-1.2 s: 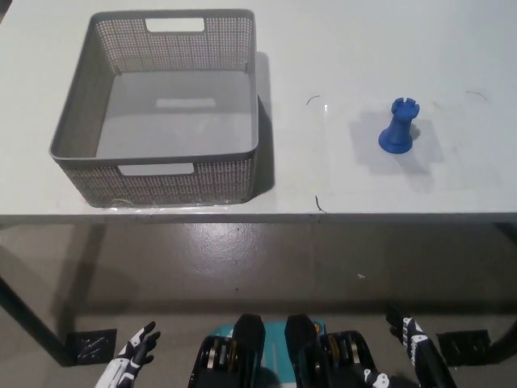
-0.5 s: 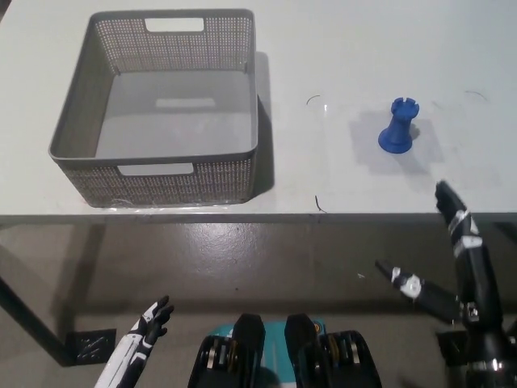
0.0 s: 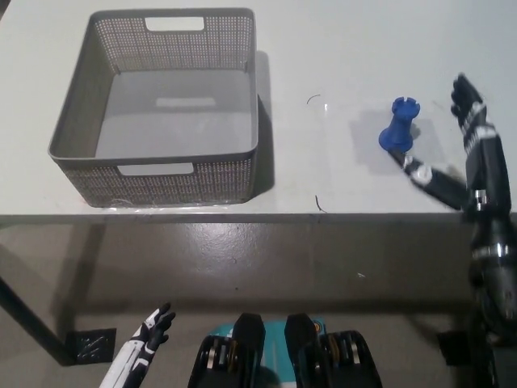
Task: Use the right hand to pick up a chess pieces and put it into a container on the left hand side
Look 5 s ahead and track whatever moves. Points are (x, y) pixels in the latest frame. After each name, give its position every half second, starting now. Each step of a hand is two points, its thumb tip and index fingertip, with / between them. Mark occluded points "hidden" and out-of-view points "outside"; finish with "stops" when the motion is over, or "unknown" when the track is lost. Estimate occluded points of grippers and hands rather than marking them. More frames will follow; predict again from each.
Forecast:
blue rook chess piece: (399, 126) (401, 126) (401, 126) (401, 126) (413, 130) (428, 119) (425, 76) (354, 6) (221, 16) (187, 63) (215, 84)
left robot hand: (169, 304)/(174, 314) (170, 306)/(175, 316) (172, 302)/(178, 312) (174, 298)/(179, 308) (176, 294)/(181, 305) (178, 288)/(183, 299) (178, 286)/(183, 297) (178, 287)/(183, 297) (178, 289)/(183, 299) (182, 297)/(187, 308) (188, 298)/(193, 309)
right robot hand: (390, 150)/(461, 75) (380, 80)/(439, 30) (376, 88)/(422, 57) (373, 118)/(416, 89) (388, 122)/(416, 99) (410, 106)/(417, 92) (406, 70)/(414, 52) (325, 0)/(336, 0) (192, 13)/(198, 6) (168, 67)/(168, 38) (196, 83)/(193, 46)

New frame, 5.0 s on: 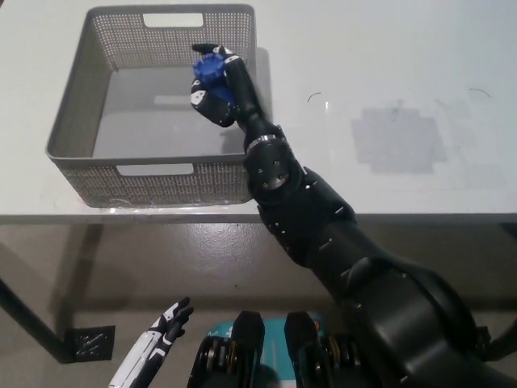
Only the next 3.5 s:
blue rook chess piece: (216, 80) (212, 140) (214, 130) (220, 109) (223, 101) stops
left robot hand: (188, 298)/(193, 309) (187, 301)/(192, 312) (186, 303)/(190, 314) (184, 305)/(189, 315) (183, 294)/(188, 304) (178, 272)/(183, 282) (174, 269)/(179, 279) (170, 270)/(176, 280)
right robot hand: (198, 82)/(193, 47) (162, 95)/(195, 39) (163, 78)/(203, 23) (199, 12)/(262, 0) (342, 87)/(414, 12) (389, 218)/(454, 128) (372, 302)/(419, 233) (357, 334)/(396, 271)

